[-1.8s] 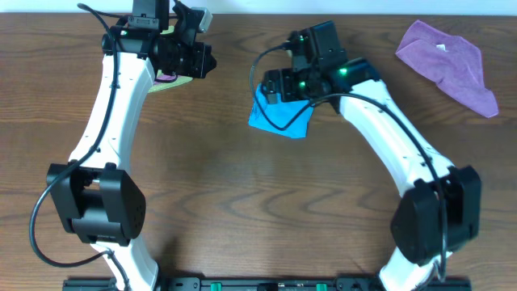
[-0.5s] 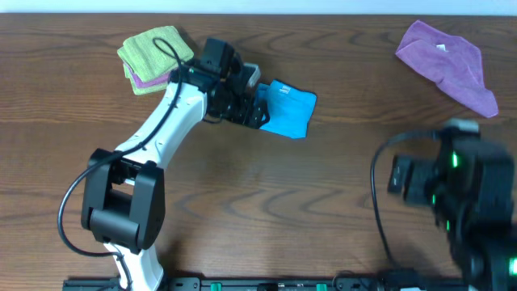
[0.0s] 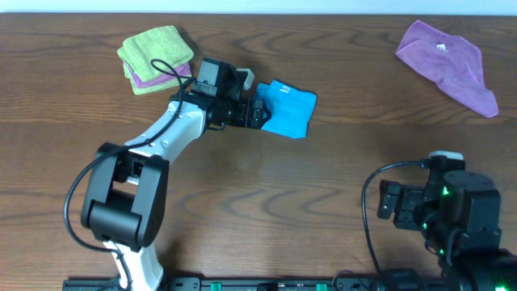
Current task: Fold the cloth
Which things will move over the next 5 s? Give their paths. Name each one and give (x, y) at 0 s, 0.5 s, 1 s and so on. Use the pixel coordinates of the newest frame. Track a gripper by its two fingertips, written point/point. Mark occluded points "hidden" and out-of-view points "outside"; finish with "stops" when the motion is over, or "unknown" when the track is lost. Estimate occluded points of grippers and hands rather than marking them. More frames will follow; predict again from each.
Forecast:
blue cloth: (282, 109) (282, 109) (284, 109) (282, 105) (269, 74) (231, 38) (195, 34) (181, 36) (173, 39) (166, 41) (164, 46)
robot's left gripper: (246, 111)/(273, 116) (251, 116)/(276, 118) (262, 118)/(273, 118) (270, 120)/(270, 120) (266, 71)/(267, 71) (216, 32)/(217, 32) (190, 29)/(191, 29) (177, 31)/(177, 31) (158, 38)/(158, 39) (148, 40)/(149, 41) (130, 34)/(162, 48)
robot's right gripper: (382, 183)/(431, 188) (378, 182)/(427, 187) (378, 182)/(426, 187) (375, 182)/(423, 187) (375, 178)/(423, 183) (372, 168)/(419, 173) (368, 166)/(415, 171) (368, 166)/(415, 171) (366, 167)/(411, 171) stops

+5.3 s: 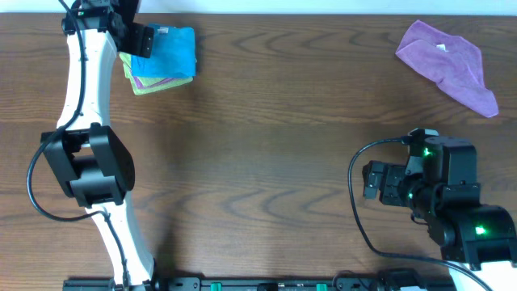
robot's left gripper: (112, 32)/(149, 42) (139, 34)/(140, 34) (178, 36)/(179, 36) (164, 38)/(164, 38) (145, 38)/(145, 38) (149, 45)/(149, 45) (150, 52)/(151, 52) (148, 46)/(149, 46) (130, 25)/(131, 25) (126, 50)/(133, 49) (135, 148)/(151, 149)
robot's right gripper: (364, 169)/(410, 174) (364, 170)/(410, 174) (364, 170)/(410, 175) (364, 172)/(410, 176) (364, 172)/(410, 176) (364, 172)/(410, 176) (364, 172)/(410, 176) (364, 172)/(410, 176) (370, 162)/(417, 168) (385, 168)/(435, 175) (407, 227)/(463, 234)

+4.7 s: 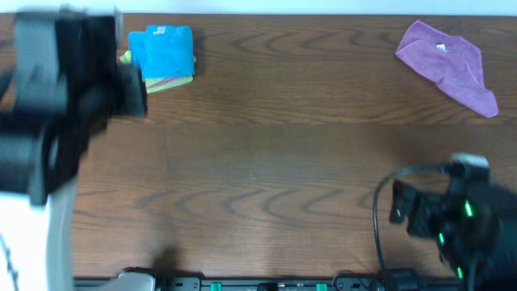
robot's left gripper: (128, 72)/(136, 72) (118, 166)/(166, 164) (121, 172)/(169, 170) (121, 174)/(169, 172) (59, 152)/(115, 139) (60, 167)/(110, 153) (102, 168)/(146, 163) (107, 174)/(149, 169) (116, 175)/(158, 172) (119, 175)/(161, 172) (122, 174)/(163, 173)
robot's right gripper: (396, 186)/(450, 193) (408, 226)/(463, 232) stops

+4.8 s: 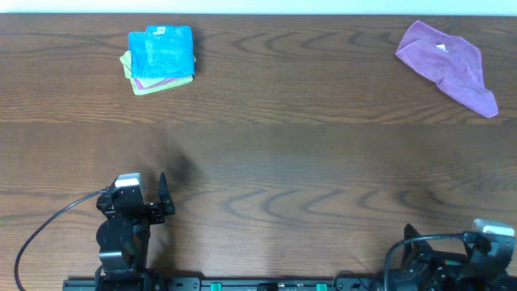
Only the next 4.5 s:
robot's right gripper: (408, 226)/(463, 232) (408, 226)/(463, 232) (408, 226)/(463, 232) (432, 200)/(494, 210) (390, 178)/(439, 186) (379, 178)/(422, 187) stops

